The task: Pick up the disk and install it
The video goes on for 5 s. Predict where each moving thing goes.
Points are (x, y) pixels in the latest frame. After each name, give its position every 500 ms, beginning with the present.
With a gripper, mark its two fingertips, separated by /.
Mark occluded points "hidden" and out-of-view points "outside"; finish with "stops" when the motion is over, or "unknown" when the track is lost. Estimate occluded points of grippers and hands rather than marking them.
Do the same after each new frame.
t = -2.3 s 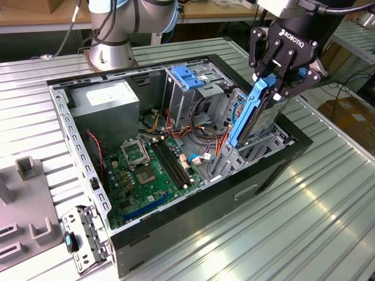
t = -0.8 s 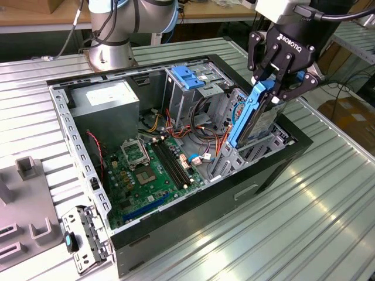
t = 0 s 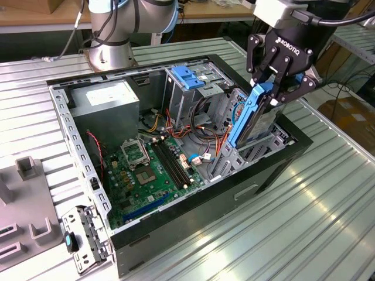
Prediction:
hard disk in blue caddy: (264, 112) (263, 114) (262, 116) (260, 119) (259, 122) (257, 126) (256, 128) (251, 136) (241, 152) stops
gripper: (255, 99)/(265, 109) (253, 102)/(263, 112) (252, 104)/(262, 114) (250, 107)/(260, 117) (249, 110)/(258, 120) (246, 114)/(256, 124) (245, 118)/(254, 128) (244, 118)/(254, 128) (243, 117)/(255, 129) (244, 121)/(252, 129) (251, 126)/(252, 126)

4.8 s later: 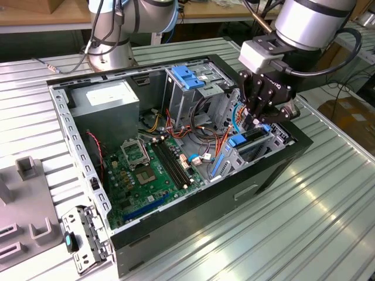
gripper: (247, 124)/(251, 128) (254, 126)/(254, 126) (254, 126)/(254, 126) (254, 126)/(254, 126) (254, 126)/(255, 126) (259, 124)/(260, 124) (262, 123)/(262, 123) (264, 120)/(264, 120) (270, 117)/(270, 117) (274, 115)/(274, 115) (274, 115)/(275, 115)

